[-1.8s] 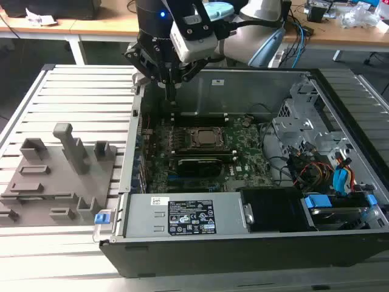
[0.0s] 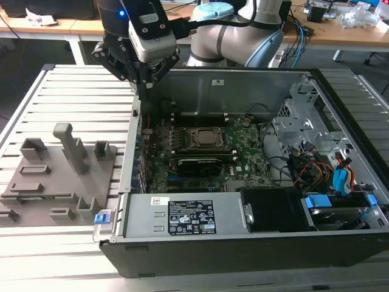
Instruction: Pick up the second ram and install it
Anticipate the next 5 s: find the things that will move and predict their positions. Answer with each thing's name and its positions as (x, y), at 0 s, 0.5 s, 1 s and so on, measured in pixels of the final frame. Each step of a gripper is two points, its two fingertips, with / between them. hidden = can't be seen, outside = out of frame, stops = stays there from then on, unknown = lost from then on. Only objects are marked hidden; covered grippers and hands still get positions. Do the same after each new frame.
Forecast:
gripper: (141, 99)/(141, 99) (133, 99)/(132, 99) (124, 99)/(124, 99) (113, 99)/(113, 99) (105, 100)/(104, 100) (98, 100)/(97, 100) (90, 100)/(90, 100) (81, 100)/(81, 100) (73, 100)/(72, 100) (65, 101)/(64, 101) (57, 101)/(57, 101)

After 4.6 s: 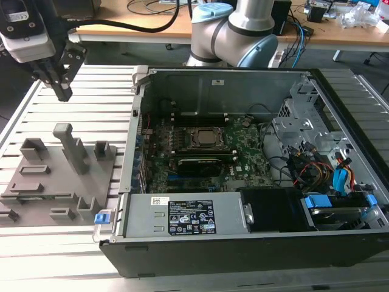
gripper: (63, 101)/(63, 101) (56, 101)/(56, 101) (48, 101)/(47, 101) (39, 101)/(38, 101) (33, 102)/(32, 102) (26, 102)/(25, 102) (20, 102)/(20, 102) (14, 102)/(14, 102) (6, 102)/(5, 102) (1, 103)/(1, 103) outside

